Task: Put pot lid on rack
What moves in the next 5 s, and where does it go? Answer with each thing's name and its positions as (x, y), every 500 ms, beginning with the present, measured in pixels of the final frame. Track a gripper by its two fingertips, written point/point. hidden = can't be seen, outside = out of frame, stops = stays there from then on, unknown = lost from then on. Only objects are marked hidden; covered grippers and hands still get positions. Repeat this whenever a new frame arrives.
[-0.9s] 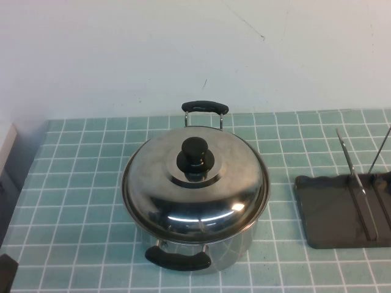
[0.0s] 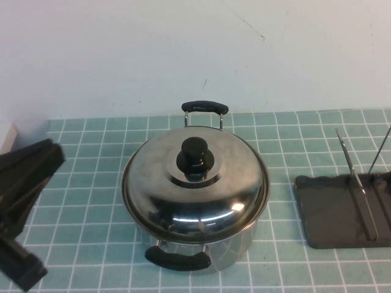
steel pot lid with black knob: (195, 182) (195, 182) (195, 182) (201, 162) (237, 105) (287, 149) (306, 140) (326, 132) (352, 93) (380, 111) (379, 134)
left gripper: (62, 151)/(50, 142) (171, 146)/(147, 126) (211, 161)/(193, 142) (216, 135)/(202, 117) (235, 58)/(216, 40) (275, 98)/(258, 80) (286, 106)/(269, 85) (297, 113)/(279, 91) (273, 92)/(228, 67) (184, 119)/(172, 55) (160, 142)/(163, 67)
right gripper: outside outside outside outside outside outside outside (346, 98)/(382, 92) (350, 87)/(377, 82) (367, 120)/(387, 116) (362, 139)/(382, 136)

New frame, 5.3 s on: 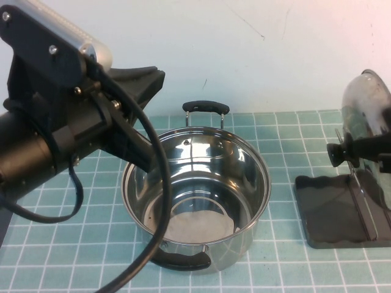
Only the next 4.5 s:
steel pot lid with black knob: (374, 147) (379, 160) (384, 165) stops
left gripper: (158, 153)/(164, 76) (140, 135)/(135, 58) outside outside (13, 256)/(6, 250) (24, 266)/(15, 261) stops
right gripper: (354, 147)/(376, 144) (370, 146)/(385, 145) outside outside outside outside outside outside outside outside

